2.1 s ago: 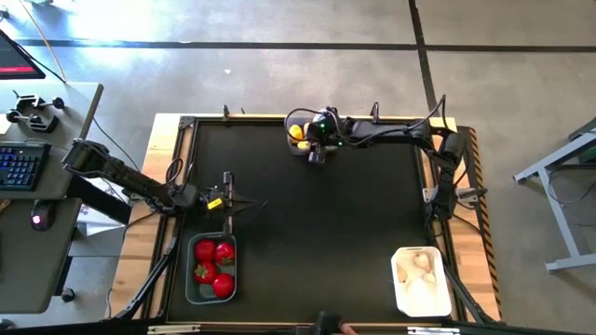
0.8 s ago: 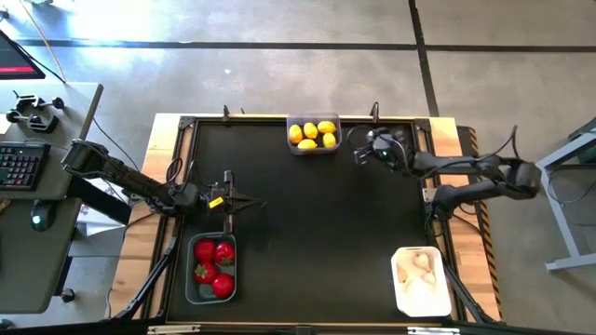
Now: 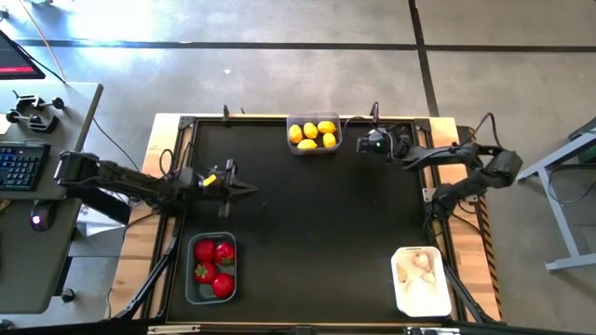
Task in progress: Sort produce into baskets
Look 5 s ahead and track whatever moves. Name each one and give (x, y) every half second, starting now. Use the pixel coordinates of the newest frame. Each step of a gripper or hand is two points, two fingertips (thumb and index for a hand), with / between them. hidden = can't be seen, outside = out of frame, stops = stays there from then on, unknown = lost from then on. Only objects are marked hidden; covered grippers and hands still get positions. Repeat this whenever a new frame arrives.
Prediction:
white garlic bulb: (375, 136) hidden hidden (370, 146) (367, 195) (384, 231) (404, 254) hidden hidden hidden (404, 261)
left gripper: (258, 189)/(258, 191) (250, 181)/(250, 183) (247, 180)/(247, 182) (241, 182)/(241, 184) (234, 179)/(234, 181) (233, 180)/(233, 181) (235, 181)/(235, 183) (235, 181)/(235, 183) (235, 181)/(235, 183) stops
right gripper: (372, 141)/(377, 130) (366, 140)/(372, 129) (366, 142)/(372, 130) (366, 152)/(372, 141) (364, 201)/(366, 188) (385, 237)/(381, 225) (407, 261)/(399, 251) (409, 265)/(398, 256) (401, 261)/(388, 250) (364, 234)/(357, 227) (328, 206)/(326, 203)

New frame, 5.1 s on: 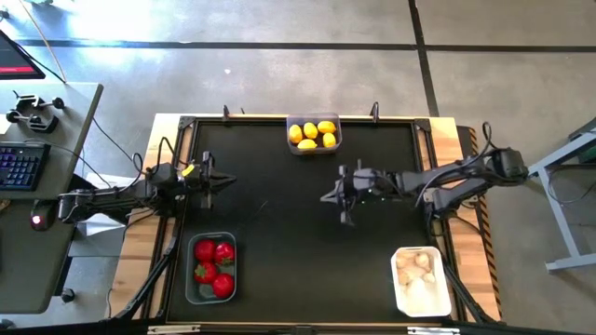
left gripper: (237, 177)/(237, 179) (237, 172)/(237, 174) (236, 169)/(236, 171) stops
right gripper: (320, 200)/(320, 198) (340, 187)/(340, 185) (356, 177)/(356, 175) (365, 172)/(365, 170) (374, 166)/(374, 164) (377, 164)/(377, 162) stops
human hand: outside outside outside outside outside outside outside (43, 267)/(25, 239) (51, 240)/(37, 217) (56, 222)/(45, 202) (55, 222)/(45, 202)

